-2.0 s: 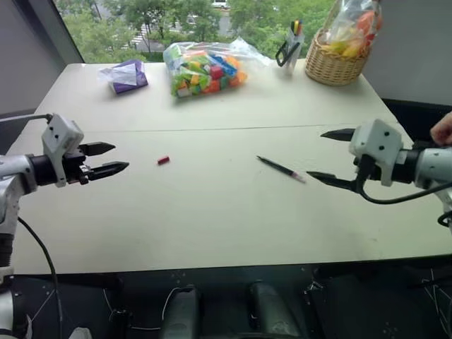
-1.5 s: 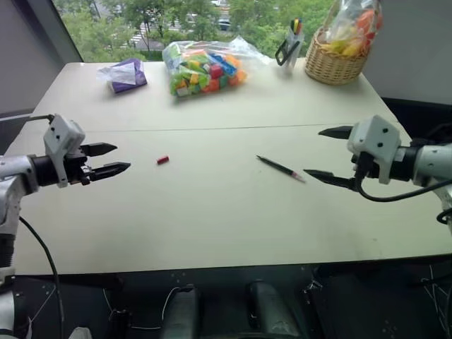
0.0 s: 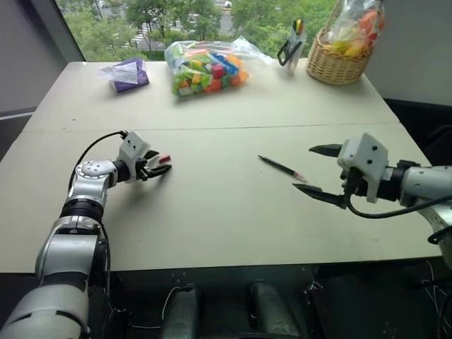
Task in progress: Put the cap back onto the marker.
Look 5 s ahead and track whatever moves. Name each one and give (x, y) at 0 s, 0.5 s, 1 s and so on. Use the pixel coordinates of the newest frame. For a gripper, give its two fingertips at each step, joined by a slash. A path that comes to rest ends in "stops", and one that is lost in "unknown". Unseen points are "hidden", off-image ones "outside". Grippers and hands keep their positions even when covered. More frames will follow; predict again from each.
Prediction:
red marker cap: (164, 160) (164, 160) (167, 160) (191, 179) (192, 182) (187, 184) (188, 183) (196, 180) (204, 177) (210, 176) (211, 178)
thin black marker: (281, 169) (281, 169) (281, 169) (281, 169) (281, 169) (281, 169) (280, 170) (273, 174) (266, 177) (258, 177) (253, 178)
left gripper: (160, 153)/(172, 166) (162, 153)/(174, 165) (168, 158)/(171, 162) (191, 177)/(194, 182) (193, 179)/(196, 184) (188, 181)/(191, 187) (189, 180)/(192, 187) (198, 177)/(200, 183) (206, 174)/(208, 180) (212, 174)/(213, 180) (213, 175)/(215, 182)
right gripper: (309, 150)/(292, 184) (314, 148)/(297, 183) (316, 149)/(298, 183) (312, 148)/(295, 178) (287, 148)/(271, 171) (288, 162)/(275, 181) (284, 162)/(275, 176) (277, 168)/(271, 178) (269, 174)/(267, 180) (261, 174)/(260, 180) (257, 175)/(256, 181)

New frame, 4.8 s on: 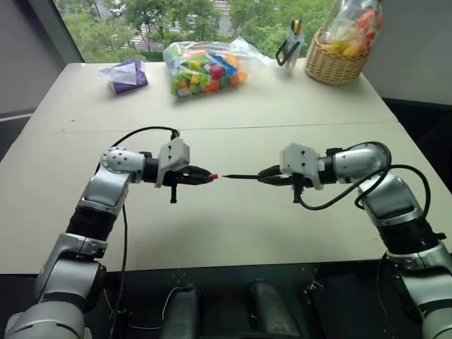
red marker cap: (210, 177) (212, 180) (212, 183) (212, 186) (212, 186) (213, 187) (213, 188) (215, 189) (218, 191) (214, 187) (211, 184)
thin black marker: (254, 177) (251, 179) (251, 182) (251, 184) (251, 184) (251, 184) (251, 186) (250, 188) (248, 189) (244, 186) (240, 183)
left gripper: (213, 174)/(214, 180) (214, 177)/(215, 184) (214, 180)/(215, 186) (214, 183)/(215, 189) (214, 184)/(216, 189) (215, 184)/(216, 190) (215, 185)/(216, 191) (217, 186)/(218, 193) (219, 188)/(220, 194) (216, 185)/(217, 191) (214, 181)/(214, 187)
right gripper: (258, 174)/(257, 180) (256, 177)/(255, 182) (256, 179)/(255, 185) (256, 180)/(255, 186) (256, 180)/(255, 187) (256, 181)/(256, 187) (256, 182)/(255, 188) (254, 185)/(254, 190) (252, 186)/(252, 192) (248, 183)/(248, 189) (244, 179)/(244, 186)

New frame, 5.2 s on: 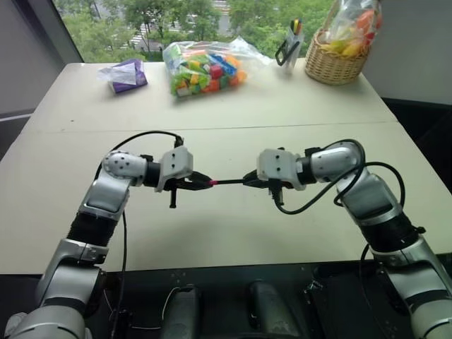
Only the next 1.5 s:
red marker cap: (210, 183) (206, 185) (254, 157) (327, 151)
thin black marker: (239, 182) (235, 183) (278, 161) (340, 167)
left gripper: (213, 180)/(213, 186) (220, 178)/(220, 189) (211, 165)/(218, 196) (222, 153)/(230, 184)
right gripper: (243, 178)/(243, 184) (239, 179)/(239, 186) (283, 160)/(282, 165) (344, 168)/(341, 173)

